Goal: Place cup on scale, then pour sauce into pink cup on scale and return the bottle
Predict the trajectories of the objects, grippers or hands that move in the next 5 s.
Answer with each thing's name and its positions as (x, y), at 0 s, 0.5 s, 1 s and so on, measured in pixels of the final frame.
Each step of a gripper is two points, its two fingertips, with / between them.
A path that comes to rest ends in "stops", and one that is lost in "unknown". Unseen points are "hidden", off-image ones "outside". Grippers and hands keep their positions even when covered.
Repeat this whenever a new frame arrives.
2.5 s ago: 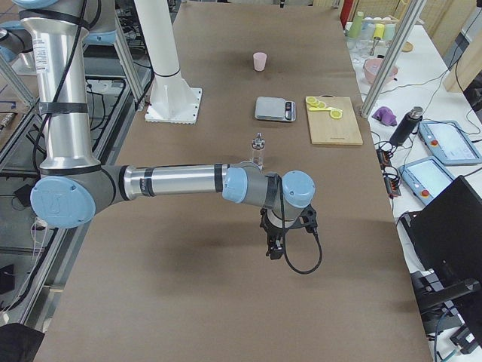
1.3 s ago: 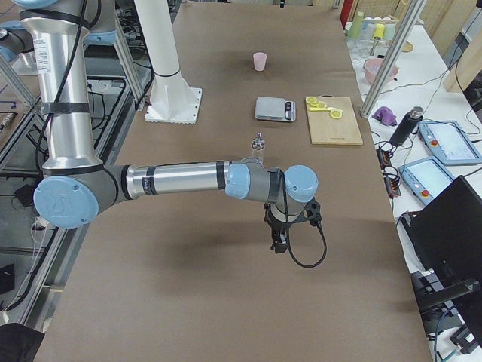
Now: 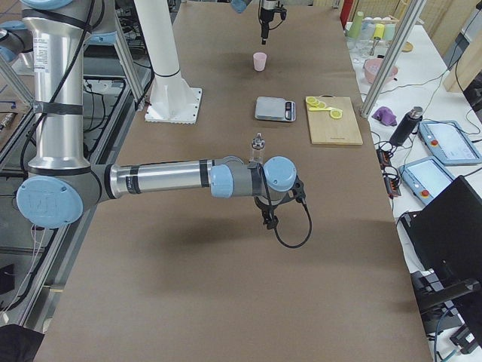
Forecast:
pink cup: (260, 61) (260, 61) (260, 61) (260, 61) (260, 63) (263, 71) (265, 79) (267, 86) (267, 92) (268, 99) (271, 99)
robot's left gripper: (262, 40)/(263, 47) (259, 46)/(260, 54) (260, 50)/(260, 58) (258, 54)/(258, 59) (259, 59)/(259, 60) (264, 67)/(264, 67) (264, 75)/(264, 75) (263, 85)/(263, 86) (265, 93)/(265, 93) (266, 95)/(266, 95) (268, 95)/(269, 96)
robot's right gripper: (257, 199)/(266, 223) (258, 189)/(266, 212) (256, 183)/(264, 205) (255, 179)/(264, 202) (255, 175)/(264, 197) (253, 160)/(261, 180) (253, 153)/(262, 173) (248, 153)/(259, 172) (242, 156)/(254, 174) (240, 166)/(256, 181) (242, 154)/(259, 167)

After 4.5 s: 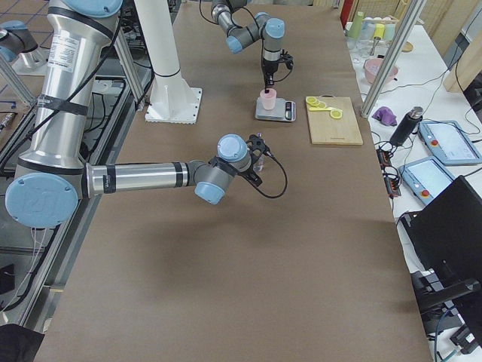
robot's left gripper: (266, 95)/(266, 95) (268, 95)/(268, 96) (271, 95)/(271, 96) (272, 94)/(274, 98) (275, 85)/(279, 95) (278, 68)/(283, 75) (282, 46)/(286, 52) (283, 38)/(287, 45) stops
robot's right gripper: (240, 166)/(256, 181) (242, 154)/(259, 168) (248, 151)/(267, 161) (249, 154)/(267, 164) (245, 161)/(263, 171) (244, 155)/(261, 167) (245, 154)/(261, 166) (248, 154)/(263, 165) (249, 152)/(263, 163) (254, 151)/(268, 162) (252, 148)/(266, 159)

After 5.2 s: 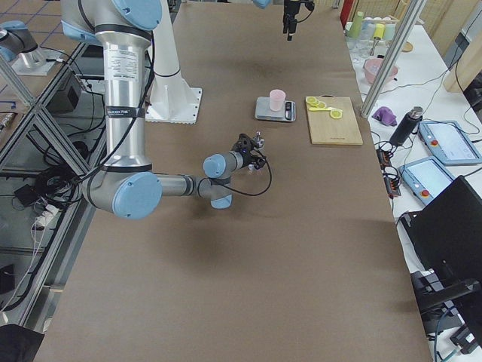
clear glass sauce bottle: (256, 152) (261, 146) (265, 140) (270, 134) (273, 127) (276, 120) (277, 119) (279, 120) stops
robot's right gripper: (252, 148)/(265, 159) (257, 144)/(267, 152) (262, 139)/(272, 147) (271, 132)/(279, 139) (275, 126)/(282, 133) (276, 116)/(283, 123) (277, 118)/(285, 121) (278, 121)/(286, 123) (278, 125)/(288, 124) (279, 123)/(289, 121) (280, 122)/(291, 118)

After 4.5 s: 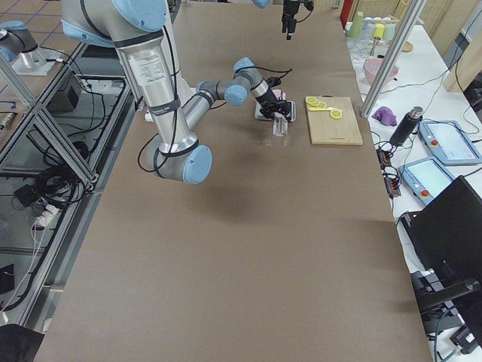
clear glass sauce bottle: (280, 121) (282, 118) (284, 115) (286, 113) (289, 111) (289, 109) (288, 107) (288, 107) (288, 108) (289, 112) (291, 118)
robot's right gripper: (279, 124)/(289, 122) (280, 122)/(291, 118) (282, 120)/(293, 115) (284, 117)/(296, 111) (287, 117)/(298, 110) (287, 116)/(298, 108) (287, 115)/(298, 107) (287, 115)/(298, 107) (287, 114)/(298, 106) (286, 116)/(297, 110) (288, 122)/(300, 120)

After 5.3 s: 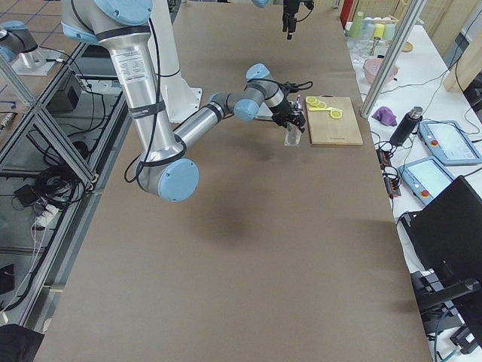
clear glass sauce bottle: (294, 127) (296, 152) (296, 173) (293, 187) (290, 198) (287, 209) (284, 216) (288, 197) (289, 188) (287, 190) (284, 191)
robot's right gripper: (291, 132)/(303, 132) (292, 152)/(305, 157) (292, 174)/(304, 183) (289, 186)/(302, 196) (289, 192)/(301, 203) (283, 206)/(295, 217) (281, 211)/(293, 222) (284, 192)/(296, 205) (287, 180)/(299, 190) (283, 181)/(294, 191) (280, 185)/(292, 195)

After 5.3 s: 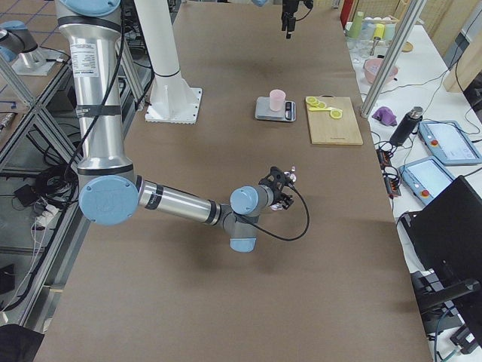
clear glass sauce bottle: (282, 192) (280, 195) (278, 197) (275, 199) (272, 200) stops
robot's left gripper: (282, 34)/(287, 41) (282, 34)/(286, 41) (282, 34)/(286, 41) (282, 33)/(286, 41) (282, 33)/(286, 41) (282, 33)/(286, 41) (282, 34)/(286, 41) (284, 30)/(288, 38) (287, 10)/(286, 20) outside/(285, 4) outside/(278, 1)
robot's right gripper: (279, 187)/(291, 197) (277, 189)/(288, 200) (274, 194)/(285, 204) (271, 191)/(287, 204) (263, 195)/(279, 209) (242, 207)/(258, 224) (251, 224)/(264, 245) (280, 238)/(285, 264) (289, 245)/(292, 270) (298, 249)/(304, 275) (302, 242)/(308, 268)

